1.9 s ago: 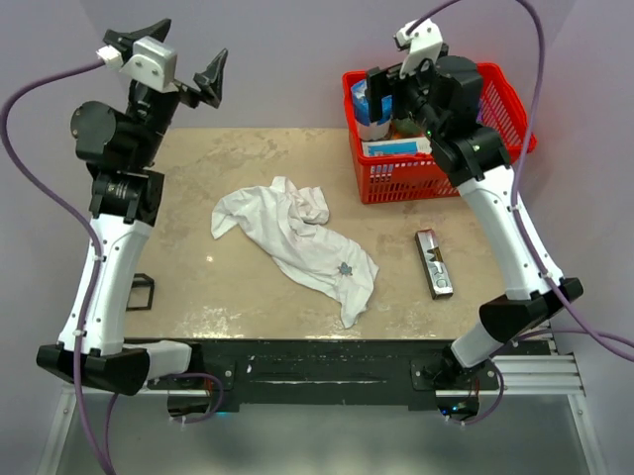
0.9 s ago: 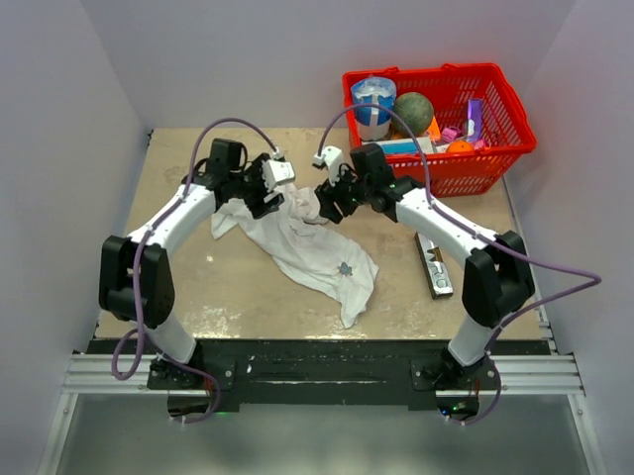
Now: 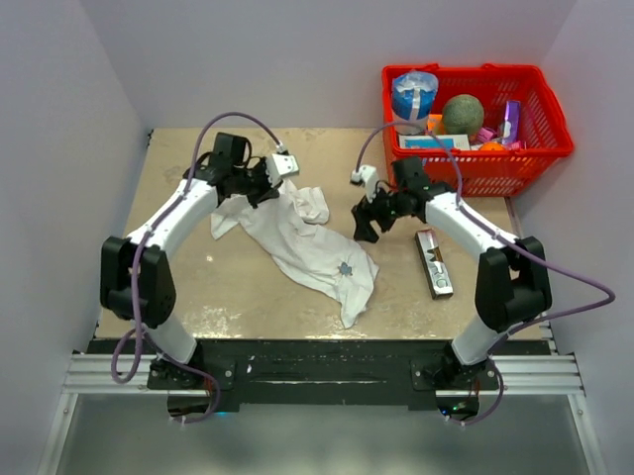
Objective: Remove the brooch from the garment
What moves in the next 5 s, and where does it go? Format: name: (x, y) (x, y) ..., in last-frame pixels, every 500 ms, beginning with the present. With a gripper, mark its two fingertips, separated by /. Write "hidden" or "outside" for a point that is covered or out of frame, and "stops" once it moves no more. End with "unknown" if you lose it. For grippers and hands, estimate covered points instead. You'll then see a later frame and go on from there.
white garment: (299, 241) (288, 226) (283, 236) (275, 240) (274, 240) (274, 240) (274, 240) (273, 233) (272, 238) stops
shiny leaf-shaped brooch: (345, 269) hidden (291, 251) (291, 251) (291, 251) (291, 251) (291, 251) (293, 246) (300, 251) (307, 253) (311, 254)
robot's left gripper: (279, 195)/(279, 195) (242, 145)/(242, 145) (216, 229)/(218, 231) (238, 210)/(253, 226) (254, 218)/(265, 226) (243, 223)/(252, 230) (250, 234)/(251, 235) (237, 188)/(237, 188) (270, 186)/(277, 193) (301, 190)/(303, 197) (307, 201)/(307, 206)
robot's right gripper: (355, 238)/(367, 219) (353, 253)/(365, 233) (329, 247)/(339, 228) (335, 248)/(336, 246) (337, 239)/(338, 236) (333, 247)/(340, 234) (335, 259)/(339, 250) (335, 225)/(335, 225) (317, 188)/(318, 187) (318, 195)/(318, 194) (320, 194)/(320, 193)

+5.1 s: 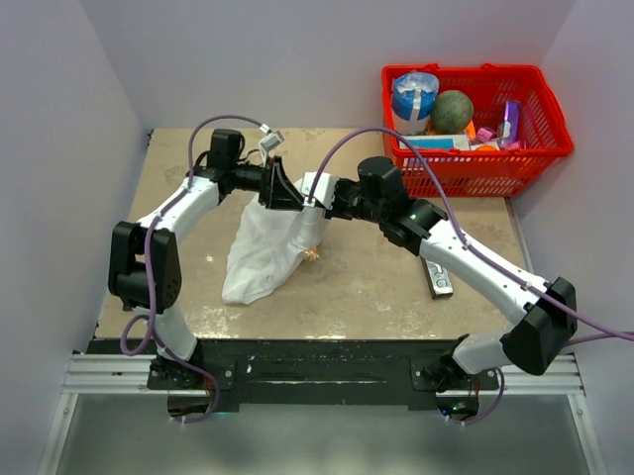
white garment: (272, 238) (273, 236) (273, 228) (215, 208) (213, 213) (250, 217) (259, 228) (259, 223) stops
shiny leaf-shaped brooch: (311, 254) (306, 246) (285, 221) (189, 189) (170, 189) (179, 192) (192, 190) (199, 190) (202, 194) stops
robot's left gripper: (306, 202)/(305, 207) (310, 209)/(310, 215) (299, 201)/(299, 201) (175, 148)/(175, 148) (148, 153)/(148, 153) (159, 156)/(159, 156) (176, 147)/(176, 147) (190, 161)/(190, 161) (192, 166)/(192, 166) stops
robot's right gripper: (320, 193)/(320, 193) (323, 197)/(323, 196) (322, 197)/(324, 192) (313, 211)/(321, 187) (306, 214)/(307, 205) (329, 195)/(329, 193) (335, 200)/(336, 199) (325, 233)/(327, 212) (321, 292)/(319, 276) (316, 288)/(314, 276) (319, 278)/(319, 278)

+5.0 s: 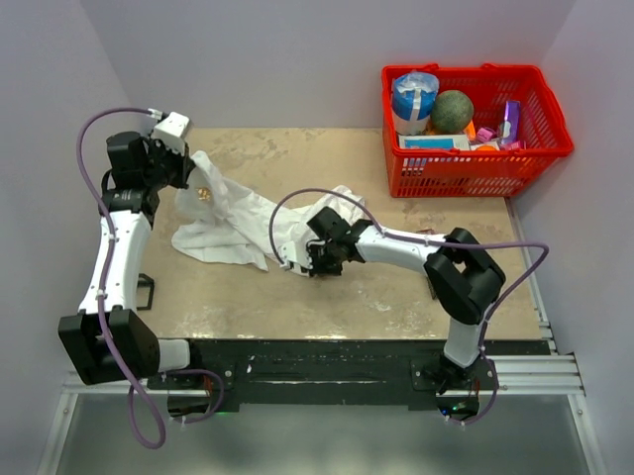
white garment: (259, 221) (254, 157) (249, 93) (254, 81) (265, 147) (278, 240) (283, 240) stops
shiny leaf-shaped brooch: (204, 194) (174, 124) (144, 55) (115, 40) hidden (183, 164) (211, 187) (209, 185) (211, 192) stops
robot's left gripper: (194, 162)/(194, 162) (171, 75)/(171, 75) outside outside outside (191, 140)/(191, 140) (200, 145)/(200, 145) (181, 139)/(200, 144) (172, 176)/(191, 184) (187, 245)/(199, 251) (184, 279)/(197, 286)
robot's right gripper: (319, 271)/(319, 271) (351, 83)/(352, 82) outside outside (462, 17)/(463, 17) (380, 152)/(380, 152) (368, 146)/(368, 146) (354, 138)/(373, 126) (352, 191)/(364, 176) (369, 242)/(376, 229) (381, 253)/(386, 242)

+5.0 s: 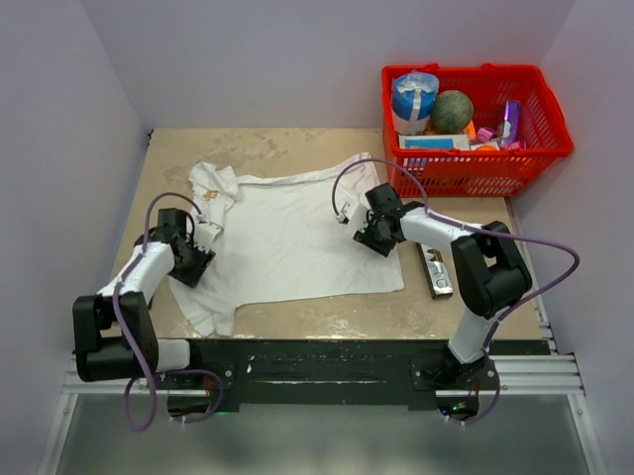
white garment: (282, 240) (302, 251) (302, 251) (302, 254) (301, 258) stops
shiny leaf-shaped brooch: (210, 195) (229, 199) (229, 199) (229, 202) (230, 208) stops
robot's left gripper: (184, 277)/(197, 284) (195, 278)/(208, 287) (194, 249)/(206, 257) (180, 287)/(191, 296) (179, 257)/(194, 269) (226, 187)/(234, 194) (224, 191)/(232, 193) (221, 205)/(227, 206) (228, 205)/(231, 206) (232, 205)/(234, 205) (235, 203)/(235, 203)
robot's right gripper: (380, 252)/(385, 241) (406, 265)/(411, 254) (378, 235)/(383, 224) (381, 246)/(386, 236) (381, 254)/(387, 244) (336, 207)/(343, 195) (328, 199)/(334, 187) (324, 202)/(330, 192) stops

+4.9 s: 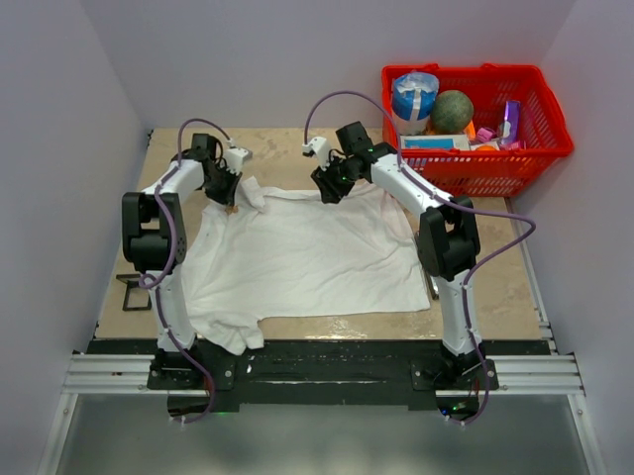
robot's left gripper: (234, 205)/(234, 205) (231, 196)/(236, 199) (226, 202)/(231, 205) (230, 207)/(230, 207) (234, 194)/(234, 194) (243, 214)/(245, 215) (213, 204)/(223, 205) (228, 213)/(234, 211) (223, 214)/(231, 208) (225, 210)/(230, 207) (230, 208)/(232, 207)
robot's right gripper: (323, 201)/(330, 192) (325, 206)/(331, 197) (325, 206)/(331, 197) (324, 205)/(330, 196) (323, 205)/(330, 196) (324, 208)/(331, 199) (303, 195)/(310, 185) (298, 205)/(304, 196) stops

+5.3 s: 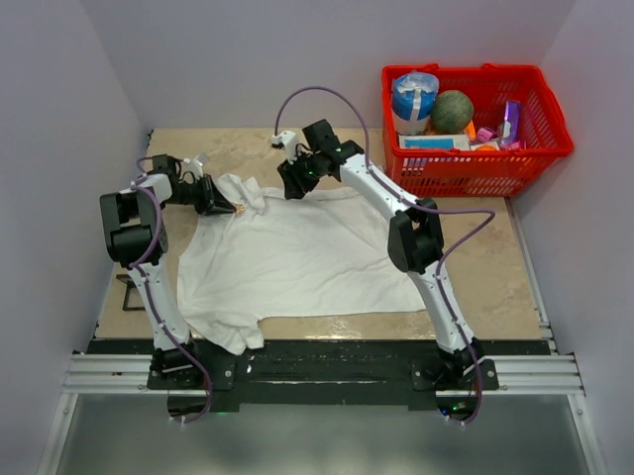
shiny leaf-shaped brooch: (239, 209) (250, 230) (253, 238) stops
robot's left gripper: (235, 209)/(235, 209) (247, 229)/(247, 229) (246, 237)/(248, 235) (246, 233)/(248, 232) stops
robot's right gripper: (286, 198)/(293, 188) (249, 215)/(257, 208) (258, 230)/(265, 224) (257, 229)/(266, 221) (255, 228)/(265, 220) (253, 227)/(263, 218) (254, 230)/(262, 219) stops

